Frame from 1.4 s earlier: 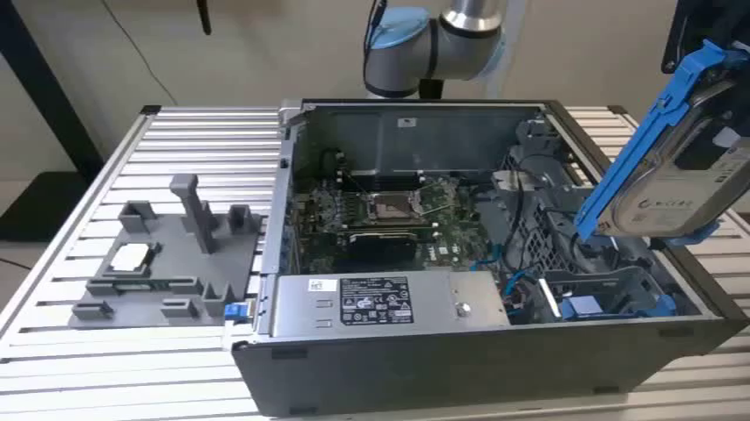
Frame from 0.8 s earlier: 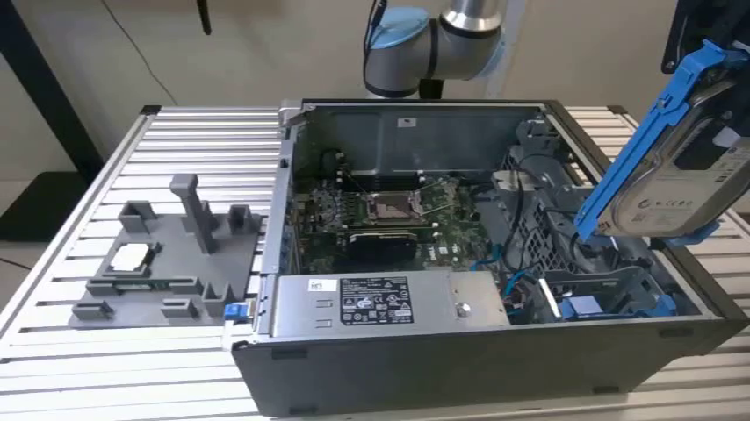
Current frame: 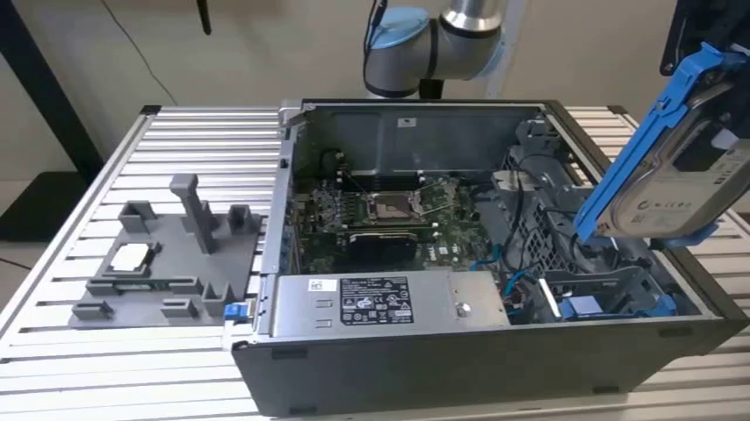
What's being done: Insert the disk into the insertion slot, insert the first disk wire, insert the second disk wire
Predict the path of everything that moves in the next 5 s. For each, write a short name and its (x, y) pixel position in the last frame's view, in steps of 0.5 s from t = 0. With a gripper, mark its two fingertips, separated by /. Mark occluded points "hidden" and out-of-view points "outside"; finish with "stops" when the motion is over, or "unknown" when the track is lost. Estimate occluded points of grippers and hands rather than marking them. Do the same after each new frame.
hard disk in blue caddy: (675, 160) (670, 166) (664, 172) (659, 178) (659, 178) (655, 182) (652, 188) (646, 195) (638, 204) (631, 214) (626, 220)
gripper: (666, 147)/(686, 166) (660, 155)/(680, 174) (654, 162)/(673, 182) (650, 167)/(668, 186) (649, 167)/(668, 187) (648, 172)/(666, 191) (646, 176)/(663, 196) (641, 182)/(658, 202) (636, 190)/(652, 210) (630, 198)/(646, 218) (625, 206)/(640, 225)

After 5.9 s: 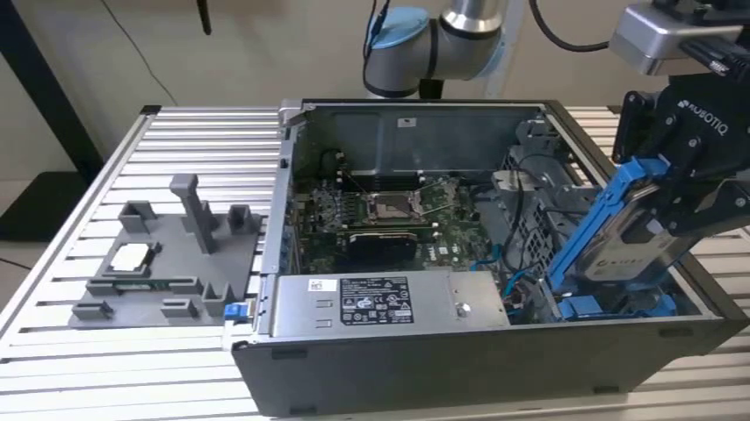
hard disk in blue caddy: (619, 232) (616, 238) (613, 244) (611, 249) (607, 259) (601, 274) (593, 296) stops
gripper: (619, 219)/(633, 238) (617, 225)/(631, 245) (613, 232)/(626, 252) (608, 238)/(621, 258) (604, 244)/(617, 264) (602, 240)/(619, 267) (606, 234)/(624, 261) (606, 232)/(624, 258) (601, 224)/(618, 250) (598, 217)/(615, 243) (598, 212)/(614, 237)

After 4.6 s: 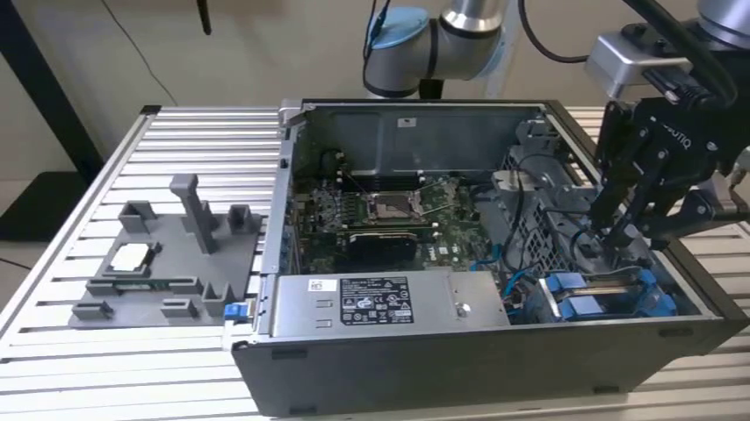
black disk cable: (571, 213) (571, 213) (571, 213) (571, 213) (572, 214) (573, 215) (574, 216) (576, 217) (580, 218) (584, 218) (589, 218)
gripper: (598, 216)/(615, 242) (598, 211)/(614, 236) (598, 208)/(614, 233) (597, 210)/(612, 234) (600, 216)/(607, 228) (601, 220)/(605, 227) (603, 224)/(607, 231) (607, 228)/(612, 236) (613, 233)/(618, 240) (619, 236)/(624, 243) (624, 239)/(629, 246)

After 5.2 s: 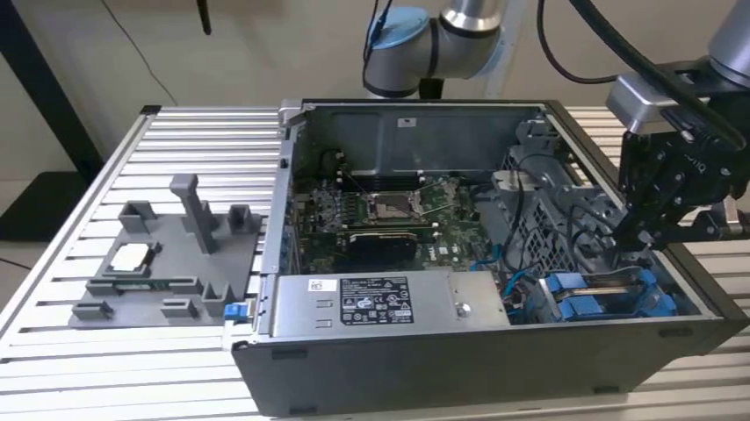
black disk cable: (591, 218) (593, 219) (595, 221) (596, 223) (598, 225) (599, 226) stops
gripper: (625, 240)/(630, 247) (626, 243)/(631, 251) (624, 248)/(629, 255) (625, 253)/(630, 261) (623, 259)/(628, 266) (622, 261)/(627, 268) (621, 263)/(626, 270) (621, 264)/(625, 272) (620, 266)/(625, 273) (618, 268)/(623, 276) (616, 270)/(621, 279)

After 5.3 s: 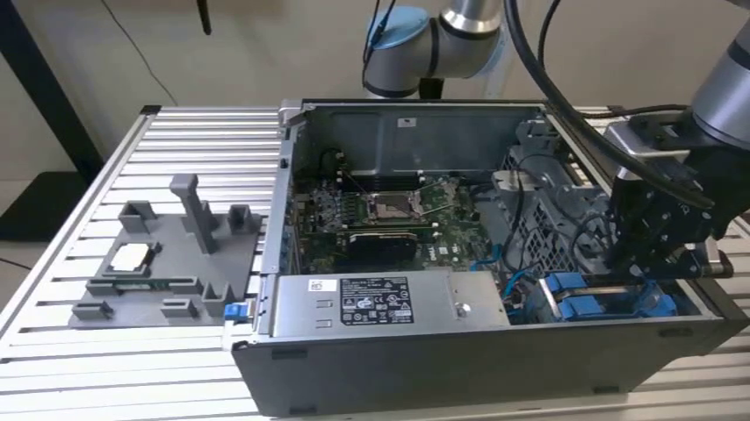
gripper: (616, 265)/(624, 278) (623, 255)/(632, 268) (630, 245)/(639, 259) (634, 237)/(643, 251) (646, 235)/(656, 249) (657, 233)/(667, 247) (658, 228)/(668, 241) (659, 230)/(668, 244) (655, 229)/(663, 243) stops

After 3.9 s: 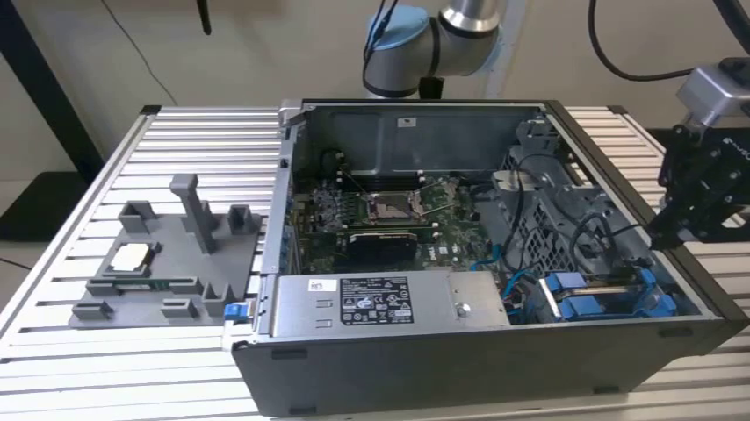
thin black disk cable: (623, 232) (622, 229) (620, 227) (618, 224) (616, 222) (609, 221) (597, 221) (586, 221) (575, 221) (572, 224) (571, 227)
gripper: (656, 230)/(665, 244) (652, 226)/(660, 240) (651, 228)/(658, 241) (653, 231)/(656, 237) (651, 229)/(654, 234) (642, 226)/(645, 231) (625, 225)/(628, 230) (607, 225)/(610, 230) (601, 230)/(603, 235) (601, 237)/(603, 242) (601, 241)/(604, 246)

